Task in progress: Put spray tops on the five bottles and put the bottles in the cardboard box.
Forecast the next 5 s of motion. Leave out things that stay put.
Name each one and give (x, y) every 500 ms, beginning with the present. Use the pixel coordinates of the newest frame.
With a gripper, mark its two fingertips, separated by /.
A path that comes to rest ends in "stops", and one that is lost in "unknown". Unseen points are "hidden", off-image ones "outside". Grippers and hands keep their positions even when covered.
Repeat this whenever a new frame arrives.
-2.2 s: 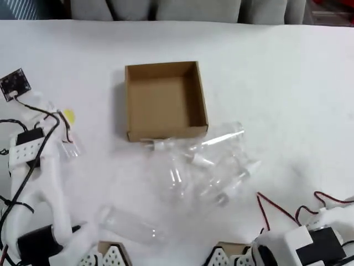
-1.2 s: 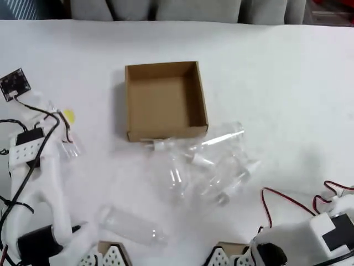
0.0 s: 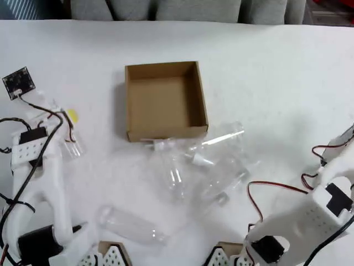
clear plastic bottle: (66, 132) (66, 132) (66, 132) (66, 132) (71, 130) (94, 122) (117, 113) (133, 114) (139, 123) (141, 124) (144, 127)
white spray top: hidden hidden hidden hidden hidden hidden hidden (314, 69) (269, 23) (193, 8) (145, 19)
left gripper: (53, 125)/(75, 115) (53, 125)/(75, 115) (53, 125)/(75, 115) (53, 125)/(75, 115) (57, 123)/(80, 114) (81, 113)/(109, 108) (106, 103)/(138, 102) (123, 103)/(157, 104) (128, 113)/(161, 114) (130, 112)/(161, 115) (134, 114)/(165, 120)
right gripper: (323, 162)/(336, 173) (319, 163)/(332, 173) (315, 163)/(326, 172) (310, 162)/(321, 170) (306, 157)/(317, 163) (308, 133)/(322, 140) (310, 110)/(327, 116) (301, 71)/(322, 76) (255, 24)/(282, 22) (180, 12)/(207, 6) (133, 28)/(156, 18)

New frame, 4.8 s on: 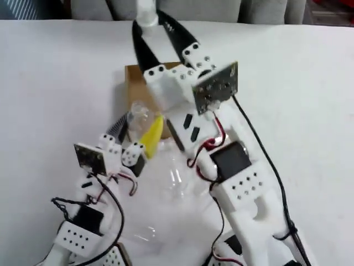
clear plastic bottle: (141, 124) (149, 132) (149, 132) (149, 132) (149, 132) (149, 132) (149, 132) (149, 133) (151, 134) stops
white spray top: (147, 11) (143, 30) (149, 47) (149, 53) (153, 64) (154, 83) (150, 95) (149, 102) (153, 105) stops
left gripper: (130, 112)/(161, 115) (140, 116)/(170, 127) stops
right gripper: (135, 21)/(158, 11) (129, 39)/(153, 29) (136, 53)/(159, 42) (136, 58)/(158, 49) (140, 69)/(161, 60) (144, 88)/(162, 81) (141, 100)/(158, 92) (140, 107)/(156, 99) (144, 110)/(160, 102) (145, 111)/(161, 103) (142, 116)/(163, 105)

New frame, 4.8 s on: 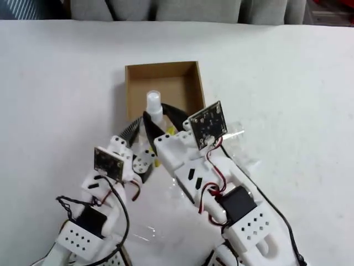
clear plastic bottle: (152, 134) (151, 134) (151, 134) (151, 134) (150, 134) (148, 134) (135, 118) (113, 90) (96, 52) (104, 12) (113, 11)
white spray top: (155, 107) (153, 105) (153, 105) (154, 105) (153, 106) (152, 106) (133, 87) (103, 55) (79, 29) hidden hidden
left gripper: (142, 117)/(174, 127) (141, 116)/(172, 126) (141, 117)/(172, 126) (142, 117)/(172, 127) (141, 118)/(171, 128) (139, 119)/(169, 129) (123, 101)/(156, 108) (97, 71)/(136, 74) (77, 34)/(121, 34) (87, 3)/(128, 2) (98, 4)/(134, 3)
right gripper: (145, 111)/(161, 103) (137, 125)/(166, 108) (154, 130)/(181, 114) (172, 135)/(195, 120) (195, 138)/(213, 128) (223, 141)/(232, 136) (238, 145)/(244, 143) (244, 150)/(250, 147) (248, 154)/(255, 151) (248, 152)/(256, 149) (248, 152)/(256, 147)

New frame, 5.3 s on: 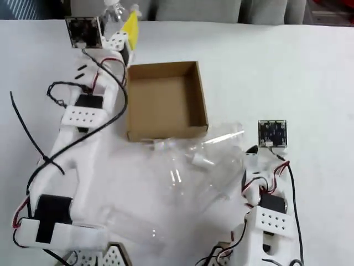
clear plastic bottle: (116, 23) (121, 44) (122, 60) (129, 62) (135, 63) (137, 65) (138, 68) (139, 70) (139, 73) (137, 71) (137, 68)
white spray top: (110, 0) (111, 12) (112, 29) (120, 31) (127, 33) (130, 37) (131, 41) (132, 44) (133, 46) (131, 45) (130, 43)
left gripper: (102, 14)/(135, 11) (107, 34)/(137, 31) (110, 48)/(137, 47) (117, 49)/(143, 48) (124, 50)/(149, 49) (126, 52)/(151, 51) (128, 54)/(152, 53) (128, 56)/(153, 56) (129, 58)/(153, 58) (127, 56)/(151, 56) (126, 52)/(149, 53)

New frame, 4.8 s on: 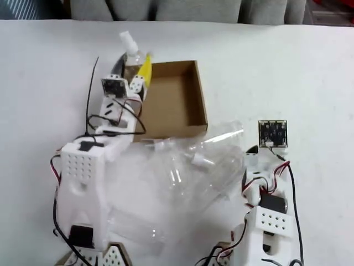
white spray top: (129, 43) (131, 43) (131, 42) (132, 41) (133, 41) (134, 41) (134, 41) (133, 44) (131, 47) (130, 50) (131, 50)
left gripper: (125, 54)/(149, 54) (126, 51)/(149, 52) (126, 51)/(149, 52) (127, 52)/(149, 52) (127, 53)/(150, 53) (128, 53)/(153, 53) (127, 53)/(153, 54) (127, 55)/(154, 56) (126, 57)/(156, 59) (126, 59)/(157, 62) (125, 61)/(159, 64)

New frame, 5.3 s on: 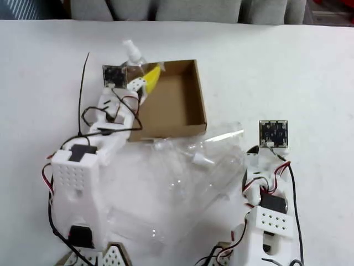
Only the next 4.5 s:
left gripper: (124, 63)/(160, 65) (122, 61)/(160, 63) (120, 64)/(158, 68) (119, 72)/(157, 78) (115, 83)/(154, 91) (101, 105)/(146, 112) (88, 127)/(137, 133) (83, 144)/(122, 148) (83, 157)/(103, 158) (83, 165)/(92, 163)
right gripper: (248, 151)/(258, 146) (248, 151)/(258, 146) (248, 151)/(258, 146) (248, 151)/(258, 146) (248, 151)/(258, 146) (248, 151)/(258, 146) (248, 151)/(258, 146) (250, 152)/(259, 148) (252, 155)/(260, 151) (253, 156)/(261, 154)

